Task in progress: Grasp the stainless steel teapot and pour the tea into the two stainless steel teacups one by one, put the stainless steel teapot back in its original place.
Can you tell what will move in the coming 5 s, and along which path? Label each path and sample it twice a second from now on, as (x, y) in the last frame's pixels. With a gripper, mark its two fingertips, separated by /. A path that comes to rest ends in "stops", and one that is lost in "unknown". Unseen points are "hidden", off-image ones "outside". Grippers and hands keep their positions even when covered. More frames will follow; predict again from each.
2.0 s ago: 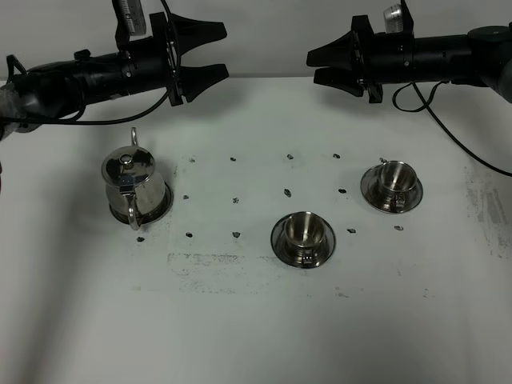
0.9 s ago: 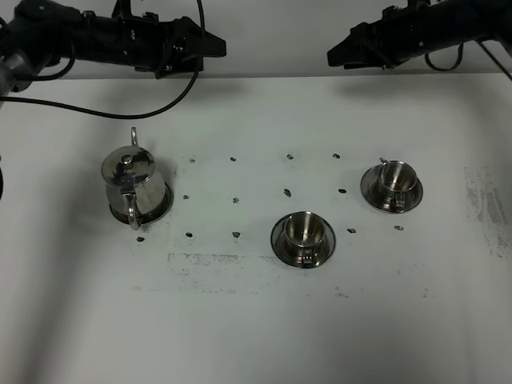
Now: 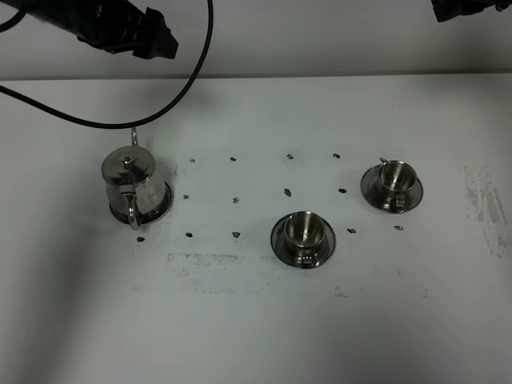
left gripper: (176, 50)/(162, 42) (211, 73)/(196, 67) (192, 110)/(177, 102) (173, 146)/(158, 138) (154, 182)/(139, 173) (146, 190)/(128, 182) (146, 189)/(128, 181) (144, 188)/(126, 180) (142, 186)/(124, 178) (132, 183)/(116, 172) (123, 181)/(108, 167)
right gripper: (436, 14)/(446, 11) (485, 28)/(496, 26) outside outside outside outside outside outside outside outside outside

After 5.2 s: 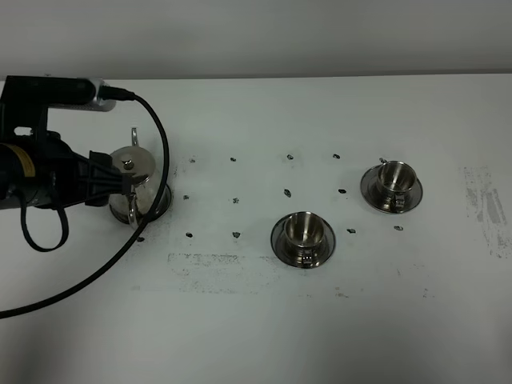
left gripper: (120, 181)/(106, 166) (125, 178)/(110, 164) (184, 197)/(172, 184) (192, 208)/(180, 195) (187, 212)/(176, 199) (172, 217)/(163, 203) (154, 222)/(148, 206) (125, 225)/(121, 207) (102, 225)/(98, 205) (92, 215)/(88, 195) (82, 206)/(78, 184)

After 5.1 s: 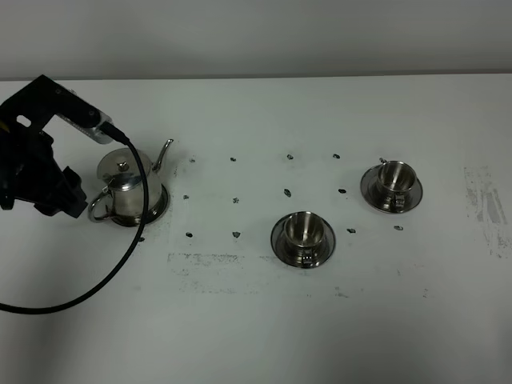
stainless steel teapot: (131, 184) (131, 184) (131, 184) (131, 184) (135, 178) (144, 166) (152, 155) (224, 133) (287, 118) (323, 111) (333, 101)
left gripper: (80, 204)/(77, 182) (97, 201)/(93, 181) (108, 200)/(103, 183) (111, 199)/(106, 188) (114, 194)/(110, 187) (122, 182)/(117, 175) (129, 170)/(124, 163) (203, 144)/(199, 137) (266, 125)/(263, 118) (300, 114)/(298, 107) (307, 98)/(306, 91)

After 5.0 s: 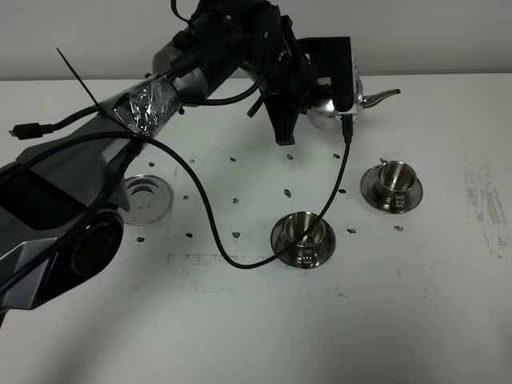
stainless steel teapot: (333, 100) (340, 115) (342, 124) (339, 126) (338, 128) (337, 127) (340, 127) (345, 128) (348, 127) (354, 123) (357, 118)
left gripper: (306, 98)/(306, 90) (314, 108)/(315, 100) (317, 112)/(319, 105) (317, 110)/(321, 104) (319, 109)/(323, 103) (320, 106)/(325, 101) (324, 106)/(329, 101) (330, 107)/(336, 102) (335, 105)/(340, 100) (343, 102)/(348, 97) (347, 96)/(353, 92)

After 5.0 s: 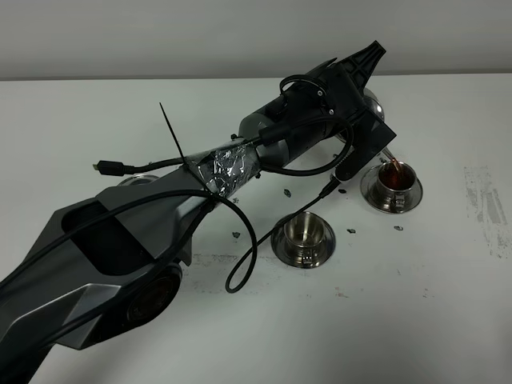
stainless steel teapot: (357, 118) (362, 116) (358, 121) (353, 125) (343, 116) (338, 114) (330, 118) (320, 139) (319, 153) (308, 137) (248, 167)
left gripper: (347, 96)/(354, 92) (354, 95)/(360, 91) (348, 99)/(354, 95) (339, 104)/(345, 99) (321, 102)/(323, 95) (315, 110)/(314, 103) (308, 124)/(305, 116) (299, 145)/(296, 138) (298, 160)/(295, 153) (285, 143)/(282, 136) (218, 163)/(218, 155)

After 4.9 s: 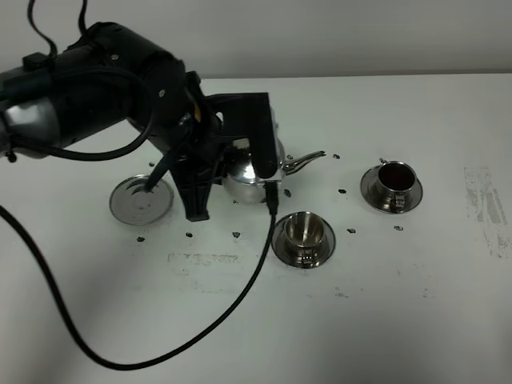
stainless steel teapot: (254, 164) (216, 180) (227, 193) (232, 185) (237, 180) (244, 176) (249, 176) (251, 174) (254, 170) (255, 166) (256, 163)
left gripper: (224, 162)/(223, 154) (188, 169)/(189, 161) (201, 176)/(204, 169) (207, 165)/(211, 158) (216, 158)/(220, 151) (225, 153)/(231, 146) (233, 152)/(239, 146) (236, 150)/(243, 144) (240, 146)/(247, 141) (242, 142)/(249, 137) (244, 139)/(251, 134)

